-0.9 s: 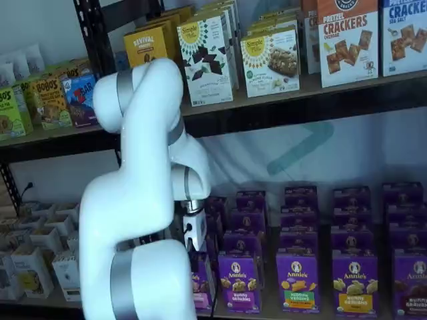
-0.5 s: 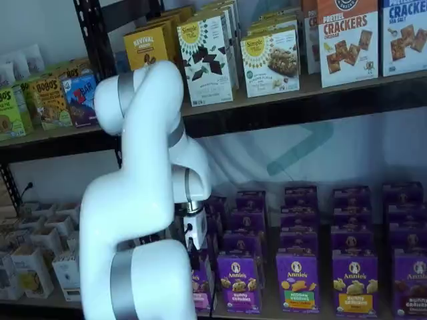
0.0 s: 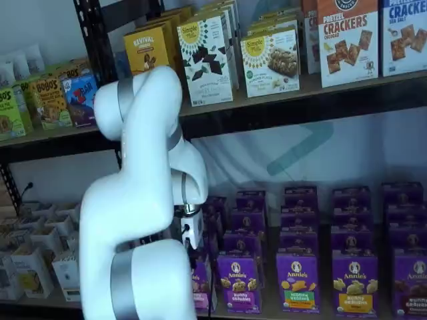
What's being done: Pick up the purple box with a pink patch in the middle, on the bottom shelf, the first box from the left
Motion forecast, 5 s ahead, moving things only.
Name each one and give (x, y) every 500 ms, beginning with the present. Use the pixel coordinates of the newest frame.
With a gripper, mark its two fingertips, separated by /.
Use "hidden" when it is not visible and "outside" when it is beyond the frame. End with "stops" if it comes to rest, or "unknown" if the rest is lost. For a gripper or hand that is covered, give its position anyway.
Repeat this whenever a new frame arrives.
gripper: (193, 265)/(200, 245) (191, 266)/(198, 246) (191, 269)/(198, 248) (193, 271)/(200, 251) (193, 275)/(200, 255) (195, 278)/(202, 259) (195, 278)/(202, 259) (195, 277)/(201, 261) stops

